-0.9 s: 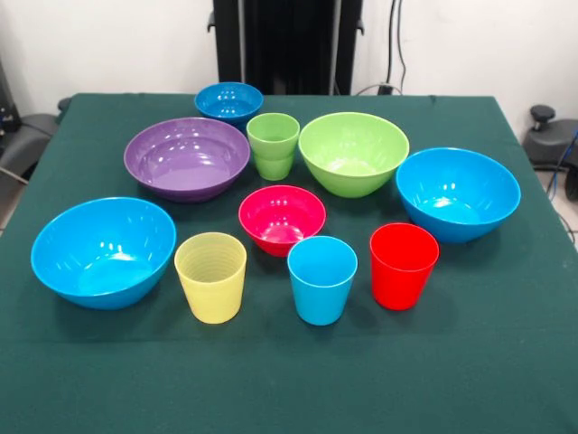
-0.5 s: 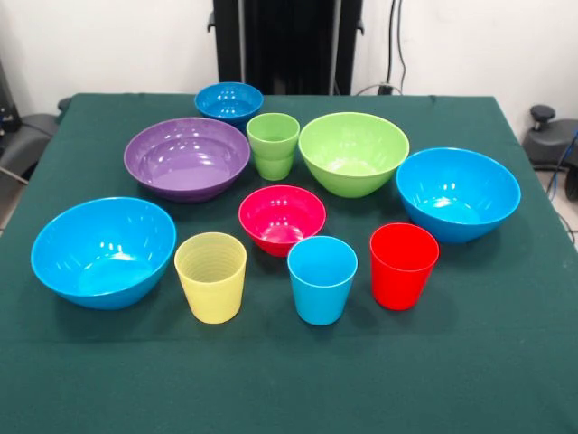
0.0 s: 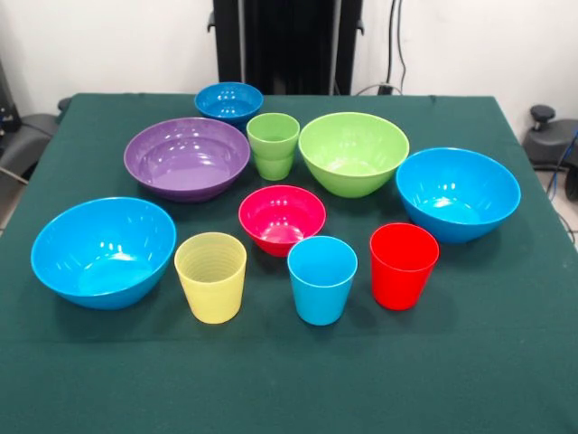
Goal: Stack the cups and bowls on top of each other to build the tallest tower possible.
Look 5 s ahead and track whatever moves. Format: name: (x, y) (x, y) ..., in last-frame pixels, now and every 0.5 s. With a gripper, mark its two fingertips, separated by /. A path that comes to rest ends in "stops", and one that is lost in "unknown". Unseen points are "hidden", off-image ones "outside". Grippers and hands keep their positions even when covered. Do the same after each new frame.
gripper: outside (444, 59)/(416, 59) (429, 70)/(405, 71) (414, 85)/(392, 85) (393, 89)/(372, 88) (398, 88)/(377, 87) (411, 69)/(388, 68) (417, 67)/(393, 66) (420, 64)/(396, 63) (426, 55)/(401, 54) (430, 53)/(405, 52)

